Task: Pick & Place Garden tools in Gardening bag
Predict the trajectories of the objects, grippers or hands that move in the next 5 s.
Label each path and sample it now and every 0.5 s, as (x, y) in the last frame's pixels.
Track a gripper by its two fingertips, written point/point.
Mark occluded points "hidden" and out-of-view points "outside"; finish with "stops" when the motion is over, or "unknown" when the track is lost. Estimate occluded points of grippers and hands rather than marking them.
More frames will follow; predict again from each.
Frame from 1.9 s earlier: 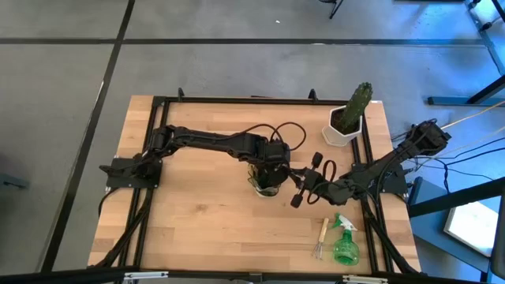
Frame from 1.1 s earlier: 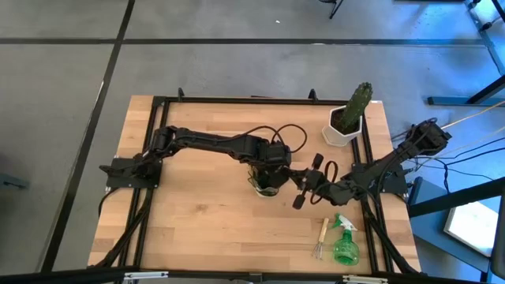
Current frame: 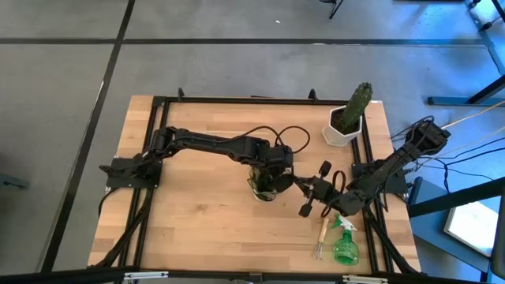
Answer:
camouflage gardening bag: (268, 179) (268, 178) (278, 180) stops
robot's left gripper: (282, 164)/(282, 164) (287, 162)/(287, 162) (288, 162)/(289, 164) (287, 164)/(287, 166) (277, 174)/(278, 175) (273, 182)/(274, 183) (278, 187)/(278, 187) stops
robot's right gripper: (291, 183)/(291, 183) (294, 196)/(294, 196) (294, 196)/(294, 196) (294, 196)/(294, 196) (294, 199)/(294, 198) (295, 200)/(295, 200) (295, 200)/(295, 199) (304, 195)/(304, 195) (305, 190)/(305, 190) stops

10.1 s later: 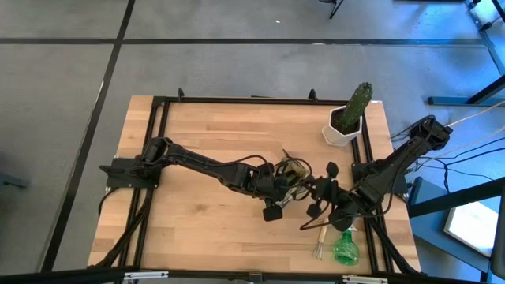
robot's right gripper: (300, 182)/(301, 180) (300, 182)/(301, 181) (301, 179)/(301, 179) (299, 175)/(299, 175) (297, 171)/(297, 171) (295, 169)/(295, 169) (293, 171)/(293, 171) (291, 173)/(292, 173) (286, 182)/(291, 175) (286, 181)/(292, 173) (291, 185)/(296, 176)

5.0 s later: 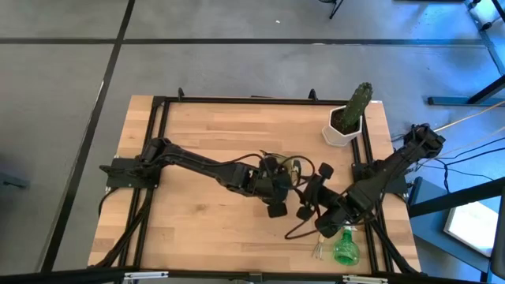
robot's left gripper: (287, 186)/(287, 187) (286, 192)/(286, 193) (281, 213)/(281, 213) (282, 265)/(282, 265) (284, 277)/(284, 277) (293, 244)/(293, 244) (298, 243)/(297, 243) (285, 228)/(285, 229) (269, 222)/(268, 223) stops
robot's right gripper: (291, 185)/(296, 176) (291, 201)/(295, 191) (290, 249)/(286, 237) outside/(305, 277) outside/(305, 279) (299, 245)/(297, 235) (302, 248)/(299, 237) (299, 246)/(297, 235) (300, 249)/(297, 237) (304, 258)/(299, 247) (305, 240)/(307, 232)

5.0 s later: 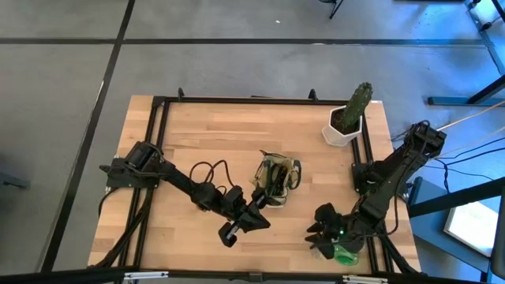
robot's left gripper: (269, 225)/(268, 226) (268, 226)/(267, 227) (263, 218)/(262, 218) (234, 156)/(233, 156) (234, 145)/(234, 146) (234, 147)/(234, 147) (234, 148)/(233, 149) stops
robot's right gripper: (305, 240)/(307, 232) (325, 236)/(331, 230) (350, 232)/(359, 228) (346, 233)/(356, 230) (341, 224)/(357, 222) (341, 230)/(356, 228) (340, 231)/(355, 229) stops

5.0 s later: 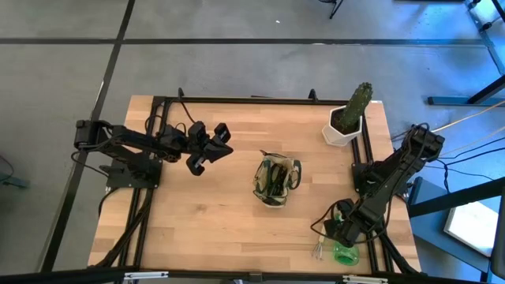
green spray bottle: (346, 242) (346, 241) (349, 243) (347, 240) (344, 238) (340, 235) (331, 229) (324, 219) (316, 210) (307, 199) (296, 188)
robot's right gripper: (341, 233)/(353, 231) (342, 235)/(354, 232) (344, 233)/(350, 232) (339, 233)/(346, 231) (338, 228)/(345, 226) (334, 224)/(340, 222) (326, 218)/(332, 215) (320, 211)/(326, 207) (310, 200)/(316, 195) (300, 190)/(304, 184) (288, 175)/(292, 168)

